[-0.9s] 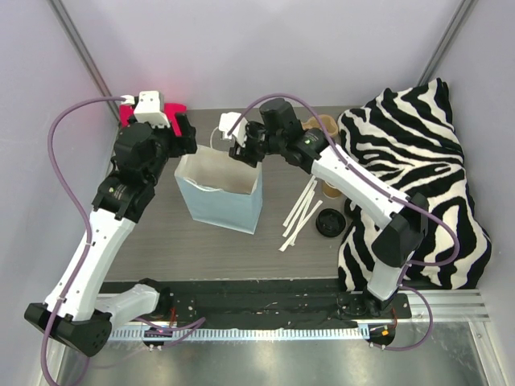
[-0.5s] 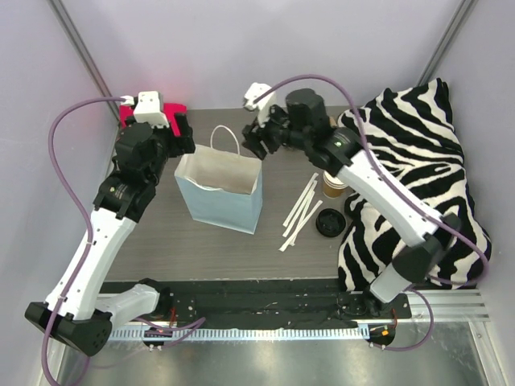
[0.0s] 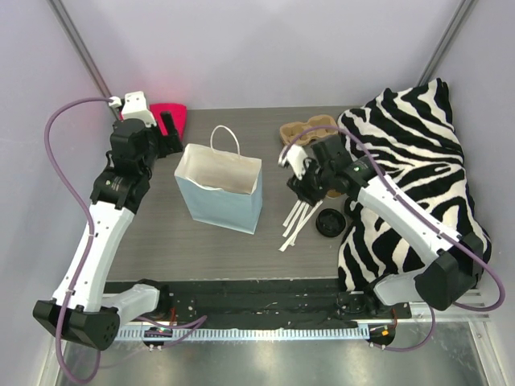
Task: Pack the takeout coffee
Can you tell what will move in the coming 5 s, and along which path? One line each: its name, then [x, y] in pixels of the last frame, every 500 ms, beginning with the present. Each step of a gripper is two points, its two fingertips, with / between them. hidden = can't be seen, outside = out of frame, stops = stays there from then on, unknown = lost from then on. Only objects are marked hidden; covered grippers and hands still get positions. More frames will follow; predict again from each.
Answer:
white paper-wrapped straw: [301, 226] [301, 226] [301, 226] [301, 226] [301, 226] [300, 227] [284, 213] [246, 151] [214, 103] [213, 143] [212, 184]
robot's left gripper: [148, 136]/[176, 131] [149, 141]/[176, 136] [151, 142]/[178, 137] [151, 144]/[178, 138] [151, 145]/[177, 139] [151, 146]/[177, 140] [151, 145]/[177, 139] [150, 146]/[180, 139] [147, 145]/[176, 136] [141, 145]/[170, 135] [142, 146]/[171, 136]
robot's right gripper: [301, 198]/[307, 186] [304, 226]/[302, 221] [309, 226]/[307, 221] [308, 222]/[305, 215] [308, 222]/[305, 216] [307, 222]/[306, 220] [300, 218]/[299, 217] [261, 153]/[261, 152] [204, 119]/[204, 118] [215, 178]/[215, 177] [220, 185]/[223, 172]

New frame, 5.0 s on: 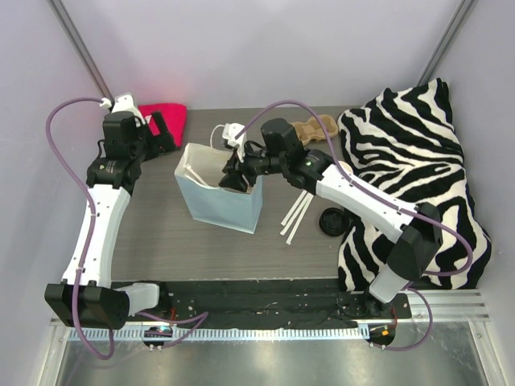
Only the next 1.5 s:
robot's left gripper: [142, 147]/[171, 137] [142, 144]/[171, 137] [143, 145]/[170, 142] [150, 162]/[174, 157]
robot's right gripper: [220, 184]/[223, 171] [211, 146]/[224, 117] [284, 117]/[310, 108] [322, 141]/[350, 138]

